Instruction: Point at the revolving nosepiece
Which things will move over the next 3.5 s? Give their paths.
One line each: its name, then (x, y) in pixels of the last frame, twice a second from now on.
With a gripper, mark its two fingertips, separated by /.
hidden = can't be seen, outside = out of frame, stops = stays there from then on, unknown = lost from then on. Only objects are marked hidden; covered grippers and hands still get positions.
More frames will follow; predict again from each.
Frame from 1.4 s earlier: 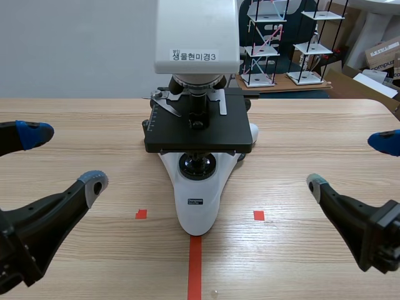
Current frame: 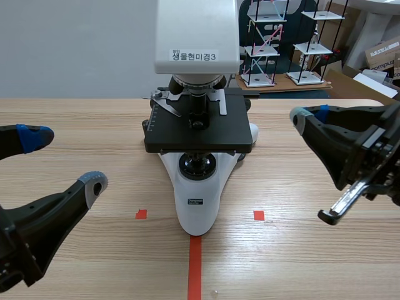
robot's right gripper: (305, 115)/(305, 115) (269, 104)/(270, 103) (254, 90)/(254, 89) stops

